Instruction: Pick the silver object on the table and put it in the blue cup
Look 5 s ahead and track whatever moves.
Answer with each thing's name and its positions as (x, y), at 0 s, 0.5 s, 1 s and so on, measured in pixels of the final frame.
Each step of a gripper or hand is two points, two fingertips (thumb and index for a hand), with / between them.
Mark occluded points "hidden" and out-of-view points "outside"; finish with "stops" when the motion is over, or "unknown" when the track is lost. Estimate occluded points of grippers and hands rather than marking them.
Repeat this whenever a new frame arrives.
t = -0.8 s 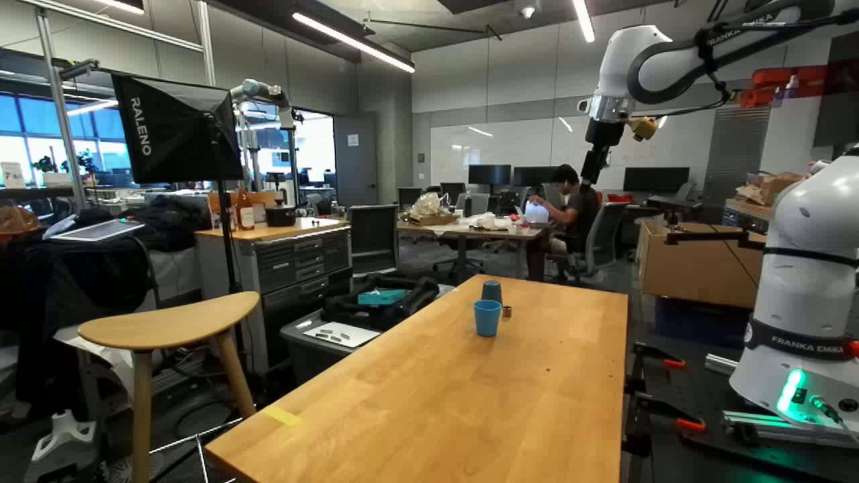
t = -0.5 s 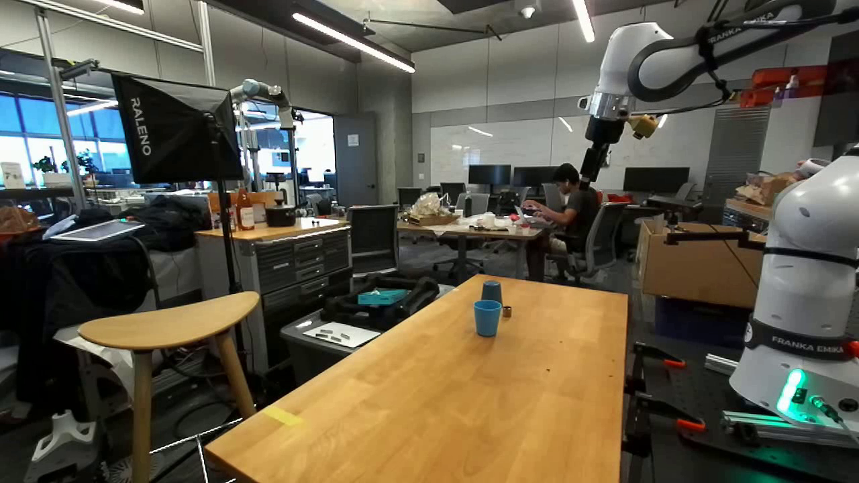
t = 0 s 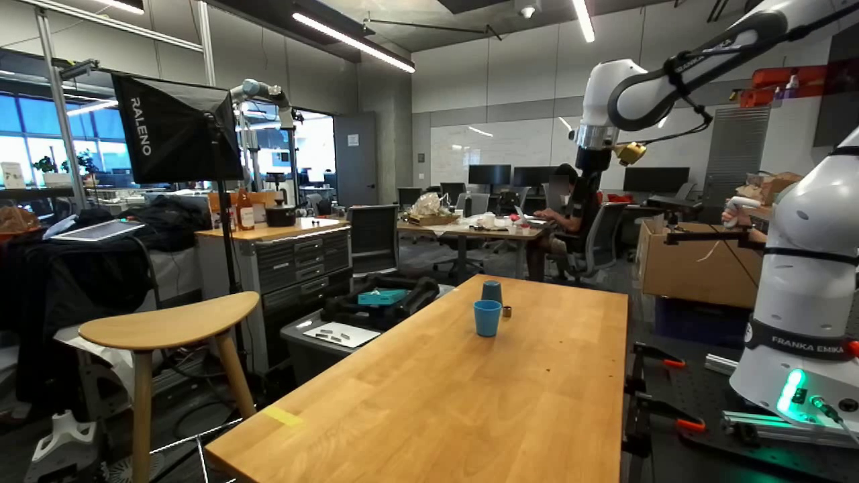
small silver object: (507, 311) (507, 311) (507, 311) (507, 311) (507, 311) (507, 311) (507, 311) (507, 301) (506, 289) (503, 287) (498, 295)
human hand with controller: (734, 204)/(726, 211) (713, 222)/(705, 227) (708, 224)/(700, 229) (695, 228)/(687, 233) (680, 231)/(671, 237) (683, 232)/(674, 237) (695, 228)/(685, 233) (714, 211)/(704, 217) (717, 202)/(706, 208) (694, 214)/(684, 219) (685, 219)/(676, 225)
gripper: (586, 205)/(577, 215) (580, 257)/(565, 262) (579, 268)/(562, 274) (556, 282)/(537, 290) (534, 299)/(512, 306) (519, 307)/(498, 312) (511, 315)/(501, 317) (510, 311)/(502, 313) (510, 288)/(502, 289) (509, 293)/(501, 294) (502, 303)/(494, 304)

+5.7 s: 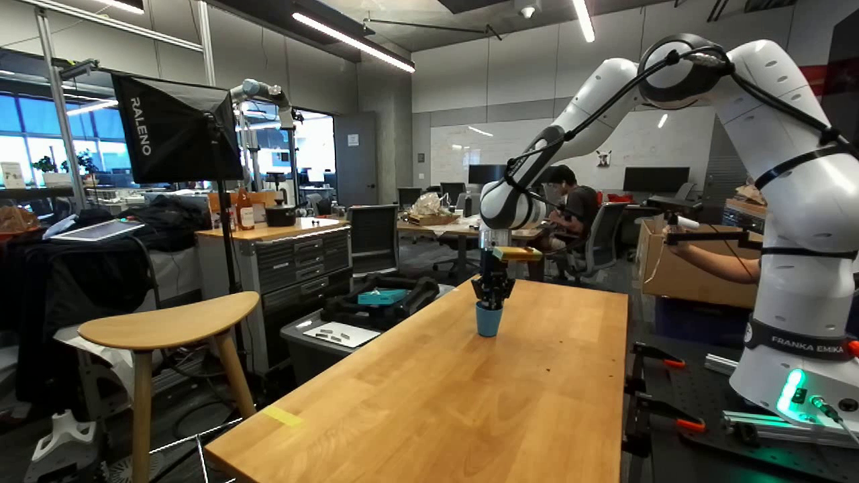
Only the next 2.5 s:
human hand with controller: (674, 227)/(664, 232) (669, 225)/(659, 231) (675, 219)/(664, 225) (690, 209)/(678, 215) (701, 193)/(688, 199) (712, 176)/(697, 182)
gripper: (498, 313)/(490, 315) (494, 319)/(486, 320) (482, 311)/(471, 312) (469, 304)/(469, 304) (480, 314)/(479, 315) (485, 307)/(484, 307)

